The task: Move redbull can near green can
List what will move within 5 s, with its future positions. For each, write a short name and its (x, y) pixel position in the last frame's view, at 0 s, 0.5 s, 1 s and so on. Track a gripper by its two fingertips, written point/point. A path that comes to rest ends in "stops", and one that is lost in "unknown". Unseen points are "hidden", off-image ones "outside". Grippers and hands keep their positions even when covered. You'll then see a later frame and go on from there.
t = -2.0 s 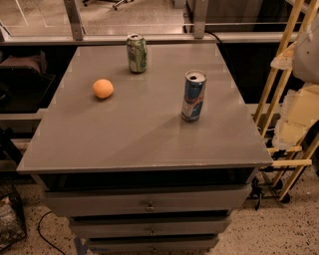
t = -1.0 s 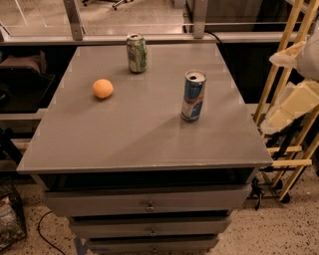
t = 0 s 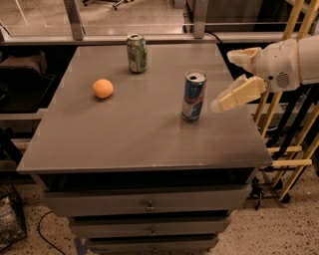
Red Bull can: (193, 96) (193, 96) (193, 96) (193, 96) (193, 96) (195, 95) (199, 91) (199, 90) (195, 80) (189, 64) (178, 49)
robot gripper: (213, 107)/(228, 55) (199, 106)/(218, 57) (190, 106)/(210, 59) (183, 106)/(203, 63) (178, 104)/(195, 68) (181, 94)/(194, 73) (187, 88)/(199, 69) (187, 88)/(199, 69) (183, 77)/(195, 58) (177, 60)/(190, 43) (165, 44)/(178, 28)

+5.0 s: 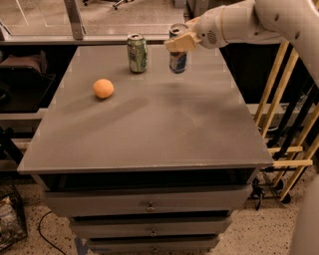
Red Bull can: (178, 49) (169, 49) (164, 51) (160, 53) (159, 55) stops
robot gripper: (165, 44)/(178, 28) (156, 43)/(170, 29) (151, 44)/(166, 31) (147, 45)/(162, 33) (146, 47)/(161, 35) (147, 49)/(161, 37) (147, 49)/(161, 37) (146, 49)/(161, 37) (141, 55)/(163, 35) (137, 61)/(167, 34) (142, 61)/(172, 35)

